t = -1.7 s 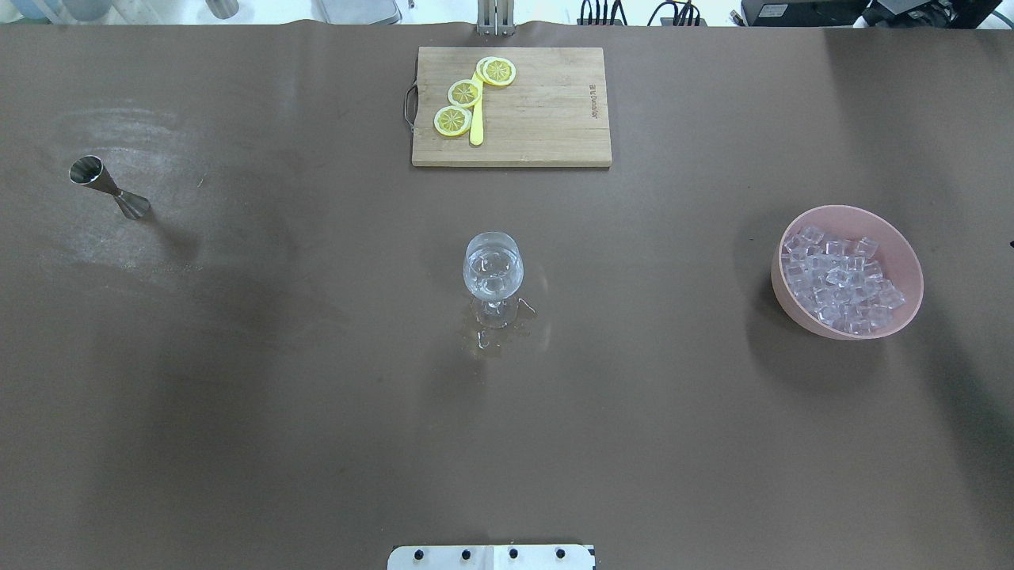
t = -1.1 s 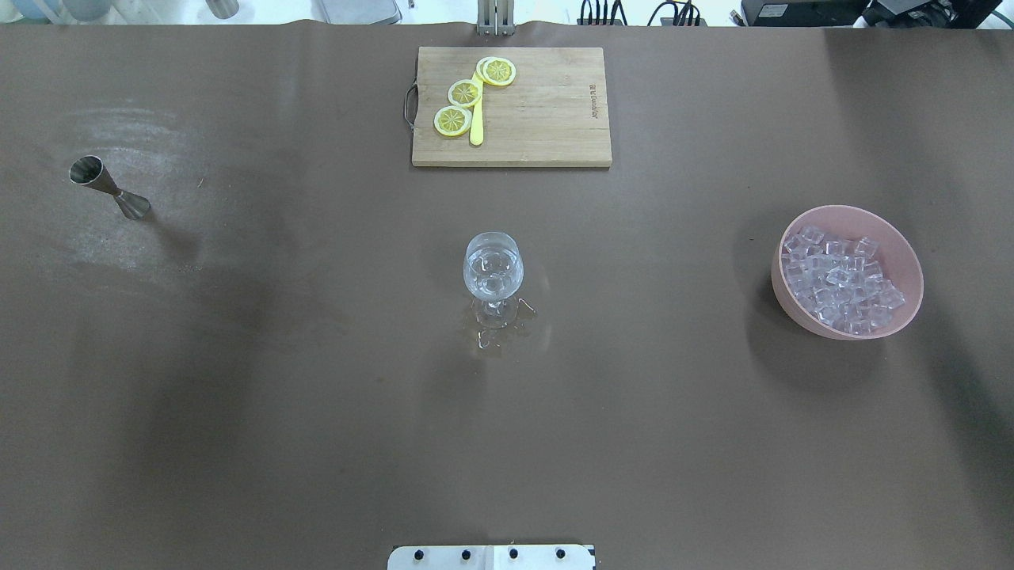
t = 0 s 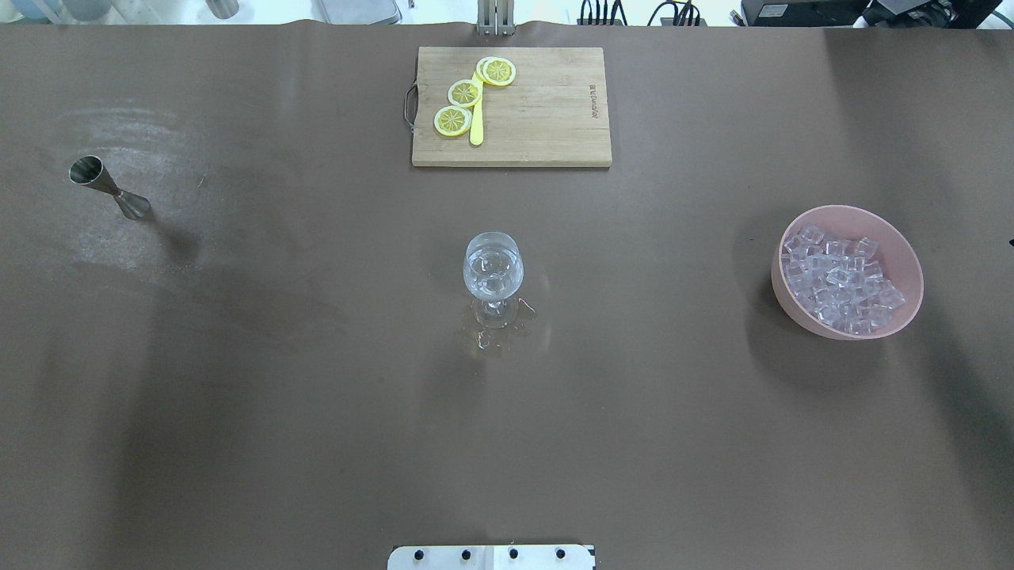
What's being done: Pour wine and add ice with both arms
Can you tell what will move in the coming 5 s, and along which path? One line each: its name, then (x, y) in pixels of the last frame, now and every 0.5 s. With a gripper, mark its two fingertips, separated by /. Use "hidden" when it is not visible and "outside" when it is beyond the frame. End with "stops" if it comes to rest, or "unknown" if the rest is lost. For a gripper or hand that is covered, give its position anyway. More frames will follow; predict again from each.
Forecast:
robot's left gripper: outside outside outside outside outside outside/(41, 191) (39, 181)/(88, 205) (61, 184)/(110, 207) (83, 182)/(132, 202) (82, 181)/(134, 197) (98, 181)/(149, 194)
robot's right gripper: outside (999, 236)/outside (952, 226)/(1006, 206) (944, 223)/(997, 203) (937, 225)/(988, 202) (931, 224)/(981, 201) stops

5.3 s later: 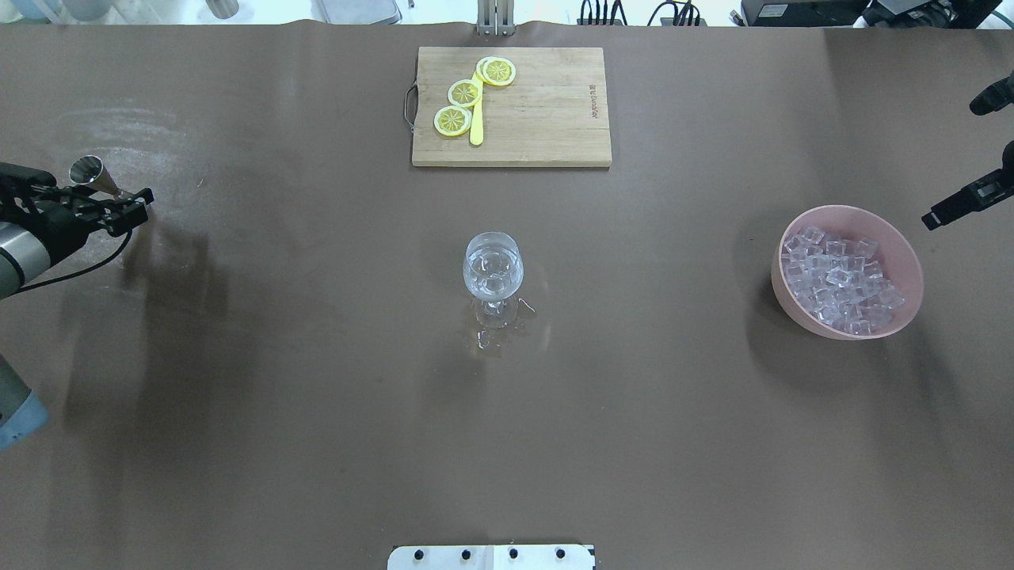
steel jigger: (109, 188) (112, 188) (114, 187) (121, 179) (129, 170) (139, 158) (168, 148) (235, 152) (281, 149) (356, 159) (387, 173)
robot's left gripper: (102, 183)/(153, 194) (105, 187)/(152, 196) (117, 189)/(142, 193) (129, 184)/(141, 185) (136, 174)/(148, 175) (146, 159)/(158, 163) (168, 139)/(181, 145) (241, 153)/(253, 161) (291, 150)/(302, 159) (361, 160)/(371, 171) (385, 160)/(395, 173)
robot's right gripper: (929, 222)/(979, 199) (928, 221)/(978, 197) (927, 220)/(977, 196) (928, 221)/(977, 197) (927, 221)/(977, 197) (925, 218)/(974, 194) (924, 203)/(977, 177) (920, 191)/(978, 175) (919, 189)/(979, 177) stops

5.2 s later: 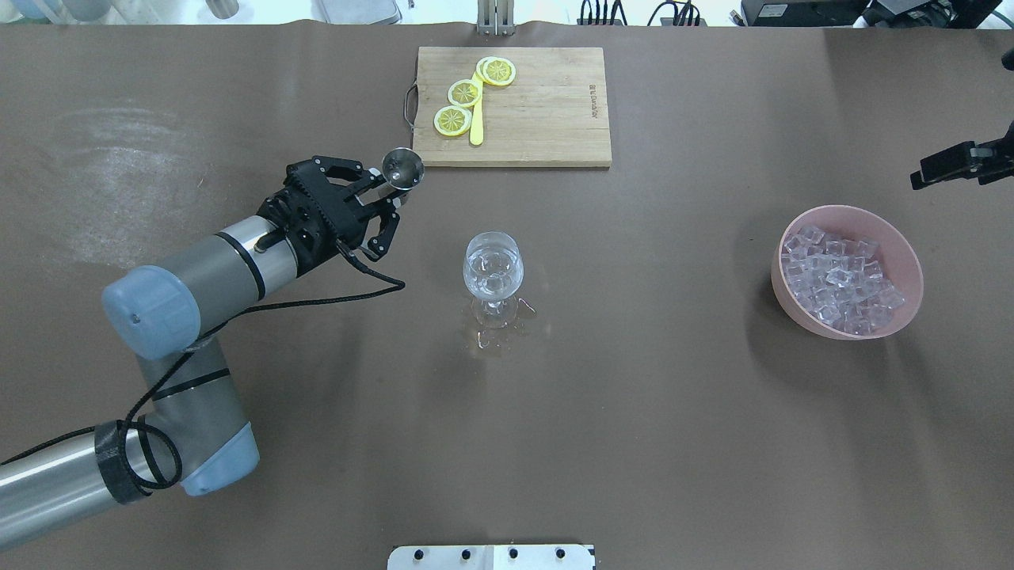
steel jigger: (399, 179) (435, 196) (458, 197) (461, 188) (458, 180) (457, 173) (460, 170) (466, 174) (435, 179) (363, 166) (266, 156)
robot's left gripper: (400, 173)/(410, 187) (440, 190)/(448, 204) (454, 186)/(460, 201) (458, 170)/(461, 186) (455, 164)/(456, 178) (453, 157)/(453, 171) (461, 152)/(460, 166) (464, 155)/(465, 170) (439, 168)/(447, 183) (362, 158)/(374, 170) (278, 161)/(291, 169)

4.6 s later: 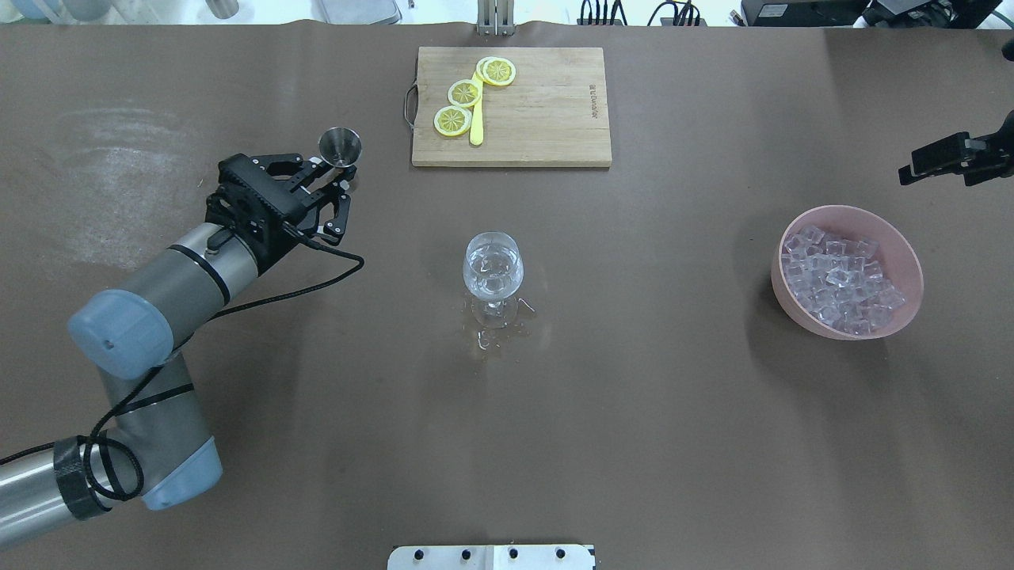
steel jigger: (341, 160) (240, 154) (153, 140) (122, 123) (111, 106) (105, 97) (121, 115) (130, 125) (132, 133) stops
robot's left gripper: (341, 158)/(354, 169) (249, 159)/(262, 165) (155, 143)/(167, 147) (121, 125)/(133, 126) (110, 107)/(123, 107) (110, 101)/(123, 100) (128, 120)/(140, 120) (132, 129)/(145, 128) (128, 129)/(157, 130) (79, 156)/(134, 159) (62, 186)/(113, 188)
robot's right gripper: (904, 177)/(964, 177) (892, 178)/(952, 176) (862, 189)/(920, 184) (826, 195)/(884, 185) (819, 198)/(877, 188) (817, 200)/(875, 189) (817, 200)/(875, 190) (817, 201)/(874, 190) (817, 201)/(874, 190) (816, 200)/(873, 190) (819, 216)/(876, 206)

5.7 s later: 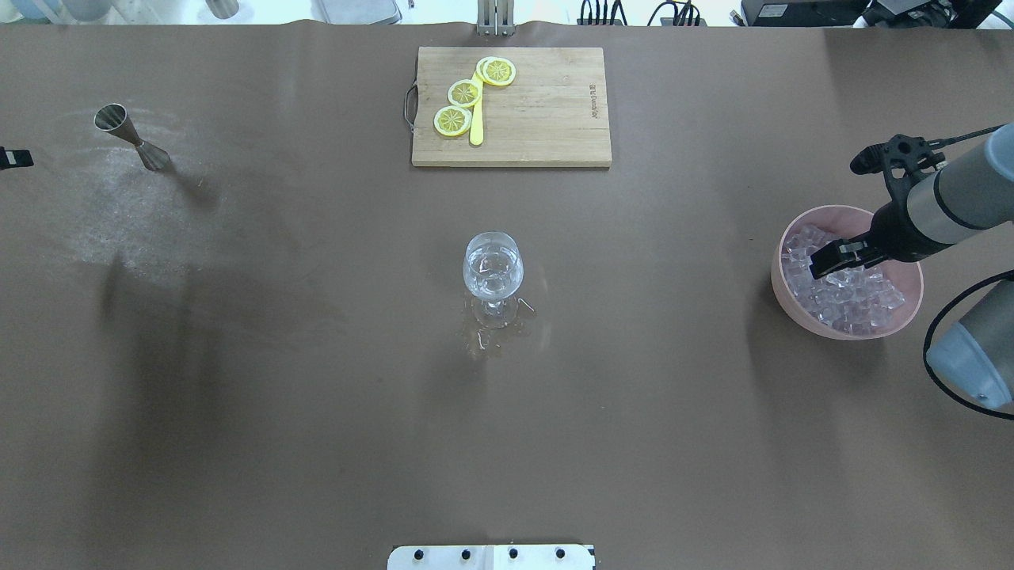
clear ice cube: (835, 291) (835, 291) (831, 290) (733, 260) (635, 230) (527, 247) (502, 262) (498, 265) stops
robot's left gripper: outside/(32, 158) outside/(27, 153) outside/(29, 150) outside/(24, 149) outside outside outside outside outside outside outside
robot's right gripper: (815, 272)/(862, 262) (825, 282)/(868, 274) (832, 283)/(848, 280) (794, 223)/(812, 221) (650, 193)/(671, 194) (515, 247)/(537, 250) (488, 263)/(511, 265) (472, 256)/(520, 262) (536, 216)/(598, 225) (726, 167)/(789, 162) (886, 143)/(952, 127)

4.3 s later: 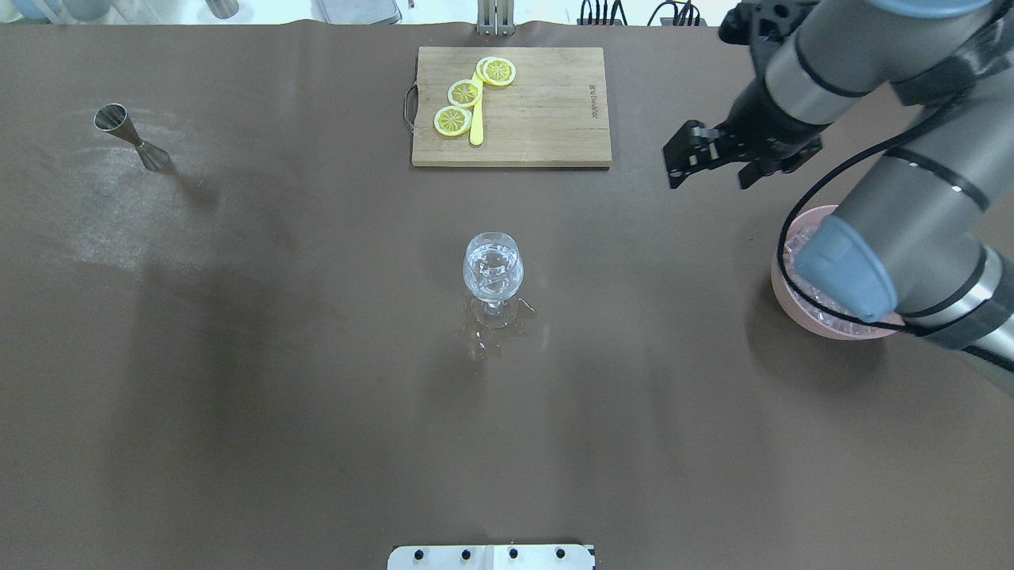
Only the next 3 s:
robot's right gripper: (671, 183)/(732, 183) (844, 144)/(909, 129) (962, 160)/outside (991, 172)/outside (992, 175)/outside (997, 177)/outside (1008, 184)/outside

